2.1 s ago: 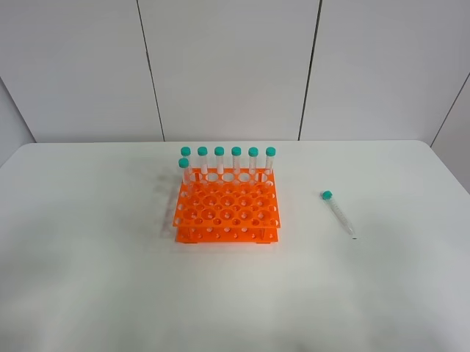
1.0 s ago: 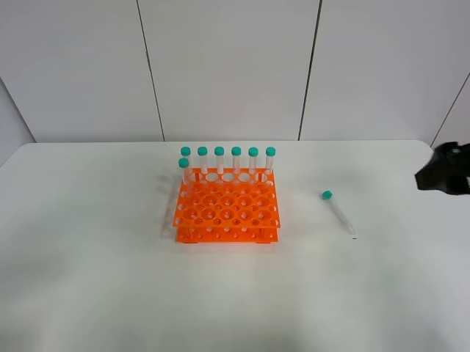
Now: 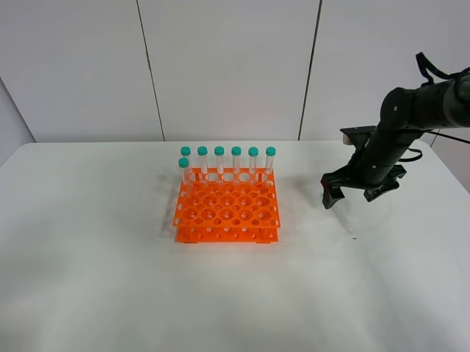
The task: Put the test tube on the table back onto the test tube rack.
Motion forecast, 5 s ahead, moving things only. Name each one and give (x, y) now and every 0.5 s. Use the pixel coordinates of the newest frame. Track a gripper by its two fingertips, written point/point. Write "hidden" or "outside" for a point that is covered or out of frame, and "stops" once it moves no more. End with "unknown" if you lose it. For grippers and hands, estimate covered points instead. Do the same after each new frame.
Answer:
clear test tube with green cap: (339, 212) (339, 212) (339, 212) (346, 199) (385, 132) (334, 161) (255, 183) (232, 185) (227, 181) stops
left gripper: outside outside outside outside outside outside outside (21, 157)/(6, 170) (164, 124)/(145, 142) (222, 134)/(201, 147) (220, 137)/(203, 148)
right gripper: (327, 208)/(369, 200) (331, 212)/(362, 206) (335, 217)/(355, 213) (346, 208)/(356, 205) (382, 143)/(390, 139) (335, 178)/(342, 174) (255, 196)/(264, 191) (231, 198)/(239, 192) (228, 196)/(235, 190) (223, 196)/(231, 191) (223, 194)/(231, 189)

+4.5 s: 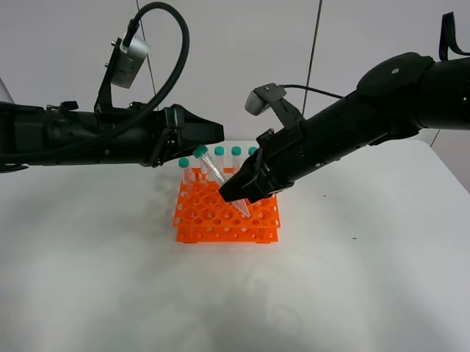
left gripper: (222, 133)/(201, 147) (220, 137)/(203, 148) (217, 141)/(204, 149) (216, 144)/(205, 150) (216, 144)/(206, 150) (216, 144)/(206, 150) (216, 144)/(206, 150) (216, 144)/(206, 150) (216, 144)/(206, 150) (216, 144)/(206, 150) (215, 138)/(205, 144)
right gripper: (223, 197)/(231, 191) (223, 194)/(231, 189) (222, 192)/(230, 187) (222, 190)/(233, 184) (250, 177)/(289, 175) (349, 158)/(400, 144) (365, 174)/(419, 163) (381, 190)/(437, 181) (408, 240)/(469, 229) outside outside

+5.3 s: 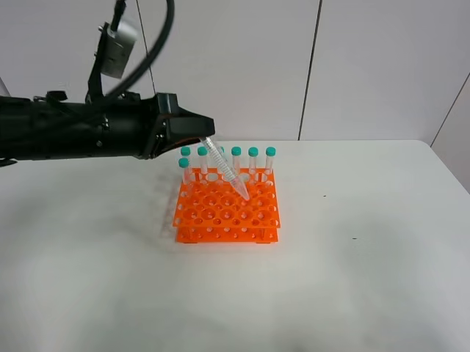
clear test tube with green cap: (223, 164) (206, 140) (176, 145) (189, 142) (197, 151) (202, 159) (202, 167) (201, 173) (202, 177) (203, 182) (203, 184)
left gripper: (213, 127)/(203, 135) (194, 96)/(183, 104) (180, 116)/(170, 112) (197, 145)/(193, 123) (210, 147)/(201, 128) (218, 149)/(207, 133) (219, 156)/(207, 140) (216, 163)/(206, 146) (218, 169)/(207, 152) (219, 180)/(208, 162) (219, 180)/(209, 163)

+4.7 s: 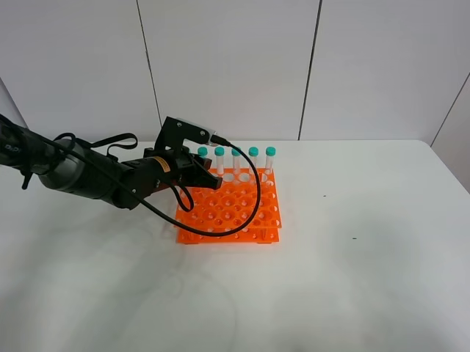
left gripper: (219, 183)/(209, 166) (219, 179)/(210, 161) (220, 174)/(211, 157) (185, 168)/(169, 155) (140, 161)/(113, 154) (98, 160)/(62, 158) (70, 183)/(30, 184) (23, 244)/(5, 246) outside outside outside

